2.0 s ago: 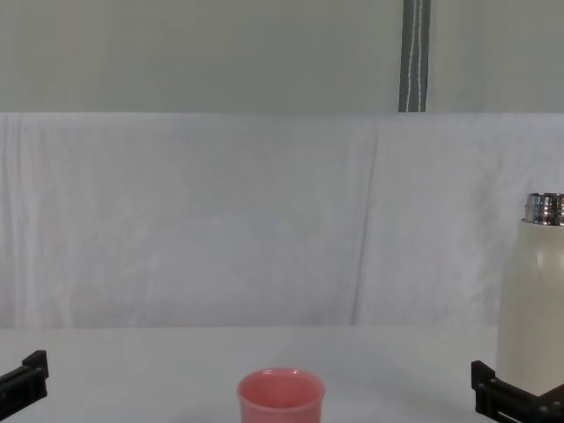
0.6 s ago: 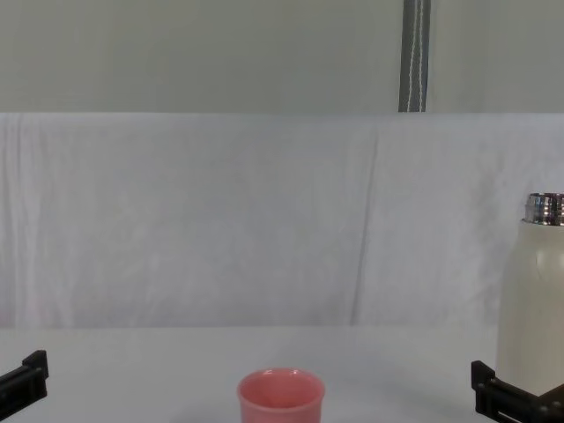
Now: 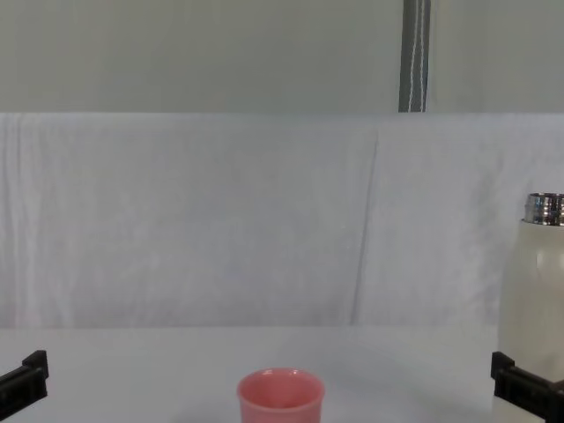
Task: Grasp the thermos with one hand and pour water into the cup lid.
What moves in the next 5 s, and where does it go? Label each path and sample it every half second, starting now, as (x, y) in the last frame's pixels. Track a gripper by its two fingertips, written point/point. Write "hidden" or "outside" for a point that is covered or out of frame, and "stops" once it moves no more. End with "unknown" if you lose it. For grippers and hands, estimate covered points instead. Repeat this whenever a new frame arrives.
cream thermos with steel neck: (541, 332) (541, 332) (541, 332) (541, 332) (541, 332) (541, 331) (541, 314) (540, 278) (538, 240) stops
robot's right gripper: (494, 353)/outside (511, 332)/outside (505, 320)/outside (505, 309)/outside (497, 307)/outside (496, 308)/outside (498, 299)/outside (490, 256)/(562, 239) (491, 229)/outside stops

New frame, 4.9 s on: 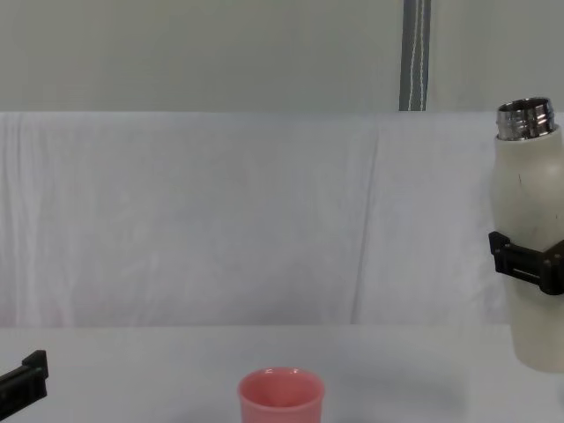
cream thermos with steel neck: (538, 242) (534, 230) (501, 227) (469, 255) (434, 295) (427, 327) (433, 335) (429, 336) (418, 342) (419, 340) (420, 336)
robot's right gripper: (492, 231)/outside (486, 223)/(557, 195) (455, 228)/(516, 178) (423, 269)/(472, 204) (395, 321)/(429, 244) (391, 357)/(415, 276) (400, 368)/(416, 285) (401, 369)/(415, 287) (387, 379)/(398, 296) (390, 374)/(401, 291) (391, 370)/(400, 288)

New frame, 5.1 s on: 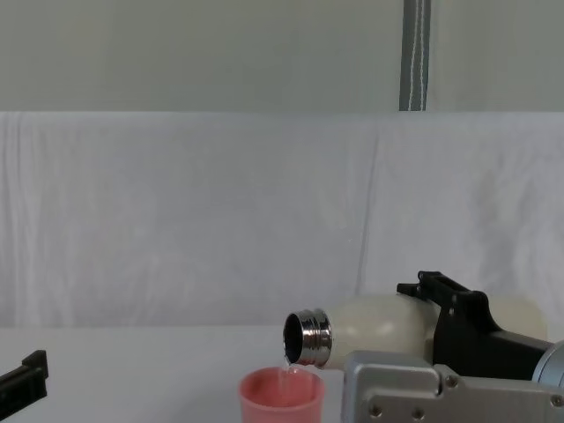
cream thermos with steel neck: (420, 336) (419, 334) (419, 330) (420, 323) (422, 321) (424, 319) (426, 315) (426, 306) (415, 291) (414, 268) (447, 243)
robot's right gripper: (391, 370)/(400, 288) (391, 369)/(399, 286) (392, 365)/(399, 283) (392, 357)/(399, 276) (397, 353)/(403, 272) (398, 352)/(404, 271) (398, 353)/(403, 272) (398, 349)/(406, 268) (383, 322)/(399, 240) (376, 299)/(406, 219) (402, 251)/(454, 186)

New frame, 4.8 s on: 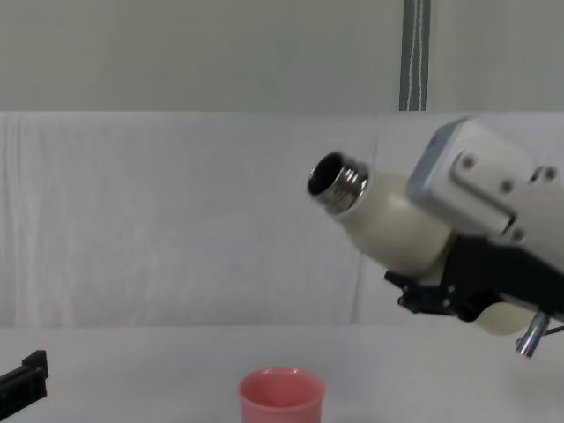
cream thermos with steel neck: (428, 247) (475, 238) (516, 242) (522, 285) (517, 309) (509, 318) (502, 327) (499, 331) (498, 334) stops
robot's right gripper: (387, 269)/(430, 196) (427, 228)/(491, 182) (471, 232)/(540, 209) (475, 267)/(545, 255) (471, 290)/(540, 281) (464, 300)/(533, 293) (456, 304)/(524, 298) (454, 307)/(522, 301) stops

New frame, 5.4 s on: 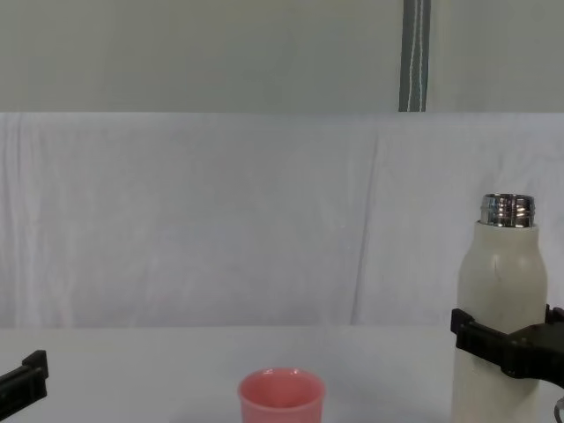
robot's right gripper: (453, 309)/(524, 303) (453, 309)/(524, 303) (453, 309)/(524, 303) (452, 311)/(523, 304) (455, 312)/(527, 304) (460, 314)/(532, 305) (472, 318)/(545, 307) (487, 324)/(562, 312) (490, 359)/outside (447, 400)/(527, 379) outside/(486, 404)

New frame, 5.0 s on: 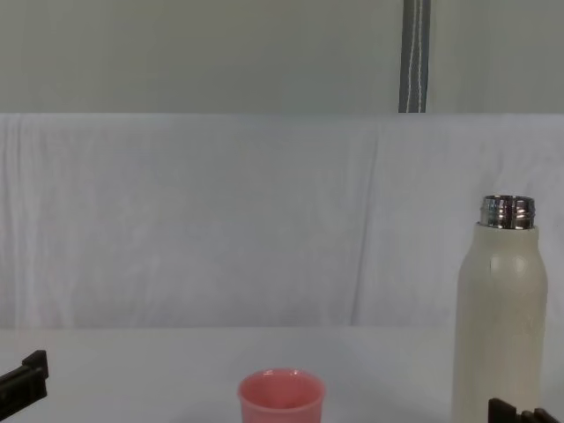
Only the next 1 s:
robot's right gripper: outside/(486, 404) outside/(476, 417) outside/(477, 417)

